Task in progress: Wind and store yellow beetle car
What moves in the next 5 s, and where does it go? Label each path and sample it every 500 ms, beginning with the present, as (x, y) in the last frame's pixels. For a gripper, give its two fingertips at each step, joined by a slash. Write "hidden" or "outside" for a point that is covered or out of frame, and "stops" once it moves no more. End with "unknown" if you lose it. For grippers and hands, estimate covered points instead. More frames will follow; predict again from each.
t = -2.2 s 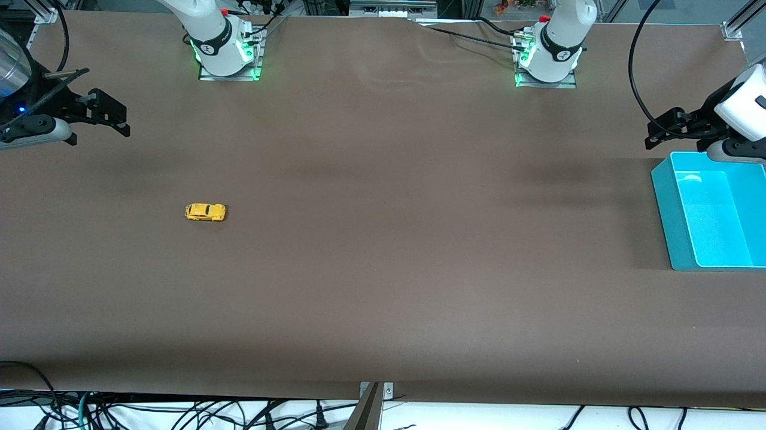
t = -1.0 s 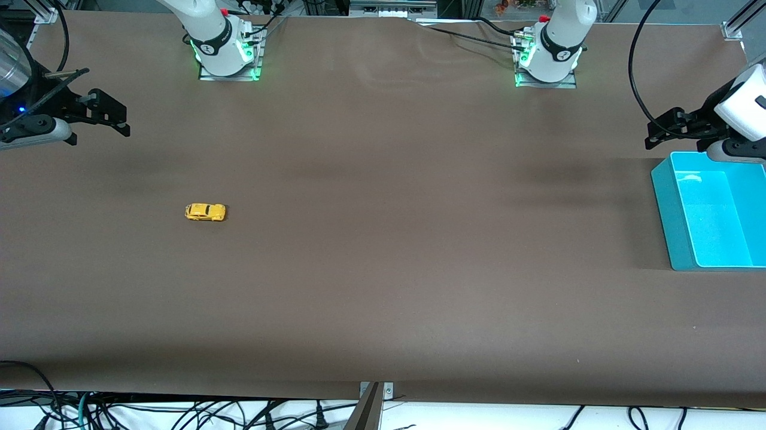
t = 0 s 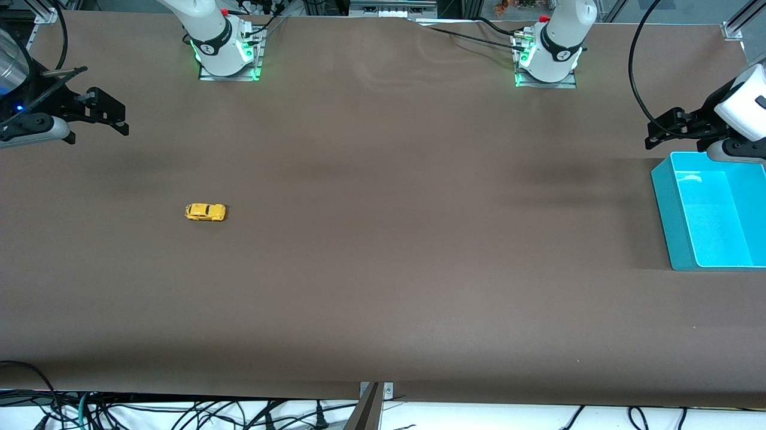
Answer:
robot's right gripper: (76, 139)/(125, 131) (78, 138)/(127, 130) (82, 139)/(130, 131) (86, 142)/(133, 133) (108, 153)/(152, 141) (142, 180)/(178, 160) (165, 195)/(188, 166) (178, 213)/(189, 182) (188, 220)/(196, 190) (201, 224)/(208, 195) (196, 227)/(202, 199)

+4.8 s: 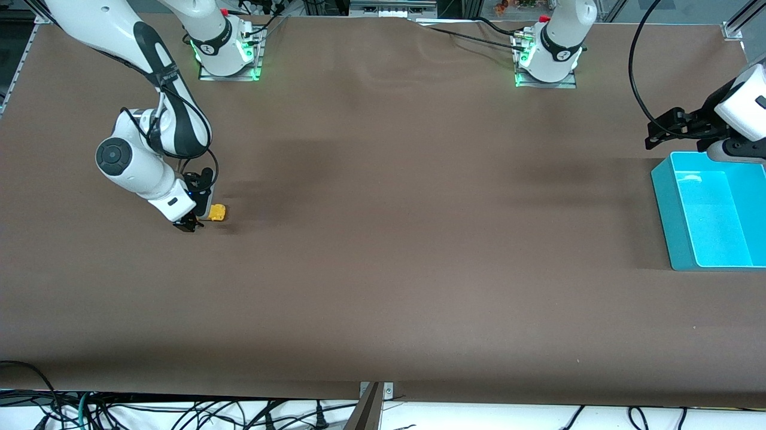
yellow beetle toy car: (206, 211) (206, 211) (206, 212) (204, 213) (197, 213) (184, 213) (172, 212) (157, 211) (143, 210) (137, 210) (225, 209)
robot's right gripper: (200, 225)/(206, 197) (198, 226)/(203, 201) (210, 221)/(212, 206) (208, 220)/(210, 207) (200, 220)/(203, 207) (188, 220)/(190, 207) (175, 219)/(177, 206) (160, 219)/(162, 206) (145, 218)/(147, 205) (139, 217)/(142, 204) (151, 229)/(156, 202)

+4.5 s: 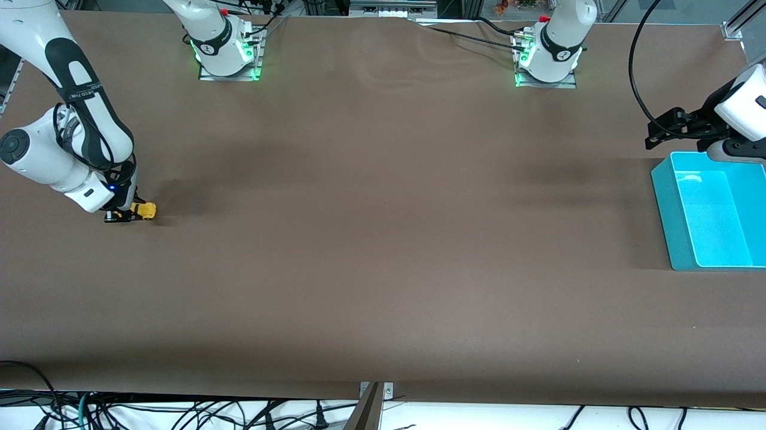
yellow beetle toy car: (136, 210) (233, 209) (330, 208) (422, 206) (509, 202) (597, 199) (637, 197) stops
robot's left gripper: (649, 144)/(696, 147) (649, 144)/(696, 147) (649, 144)/(696, 147) (649, 144)/(696, 147) (649, 144)/(696, 147) (649, 144)/(696, 147) (649, 144)/(696, 147) (650, 140)/(698, 150) (667, 147)/(709, 169) (665, 160)/(697, 188) (650, 165)/(668, 194)
robot's right gripper: (140, 218)/(142, 204) (151, 231)/(156, 203) (137, 240)/(147, 209) (117, 238)/(133, 203) (104, 220)/(128, 186) (93, 190)/(130, 160) (87, 159)/(133, 143) (79, 136)/(124, 128) (84, 134)/(130, 129) stops

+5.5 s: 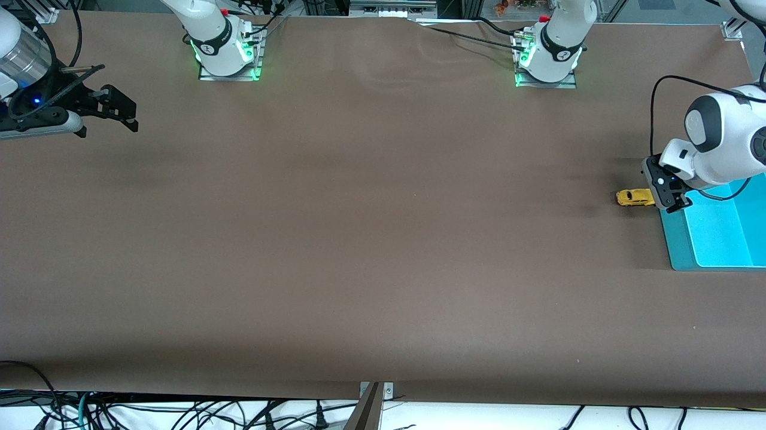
yellow beetle toy car: (637, 197) (637, 197) (637, 197) (639, 198) (643, 200) (650, 200) (694, 192) (729, 186) (714, 199) (706, 205) (704, 207)
robot's left gripper: (645, 173)/(657, 203) (639, 177)/(649, 206) (637, 183)/(646, 210) (636, 189)/(641, 205) (635, 194)/(640, 209) (651, 193)/(655, 210) (698, 185)/(701, 204) (740, 177)/(742, 194) (716, 194)/(719, 210) (711, 194)/(713, 215) (740, 182)/(746, 214)

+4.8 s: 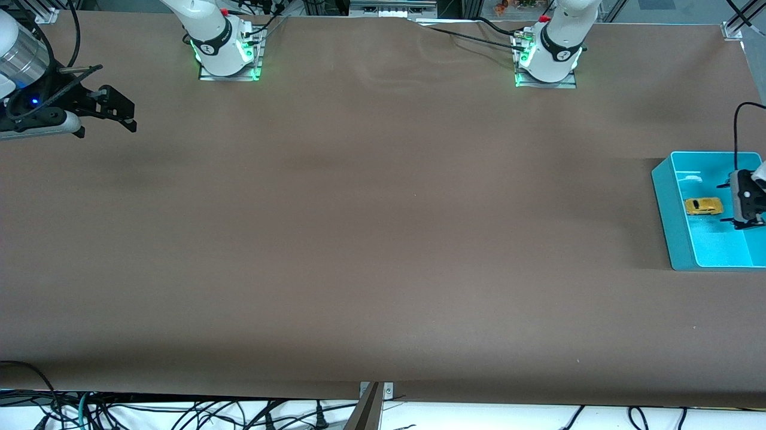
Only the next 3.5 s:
robot's left gripper: (720, 189)/(724, 219) (759, 168)/outside (739, 160)/(756, 196) (701, 159)/(732, 191) (654, 149)/(699, 165) (644, 156)/(689, 162) (642, 155)/(687, 157) (641, 152)/(687, 154)

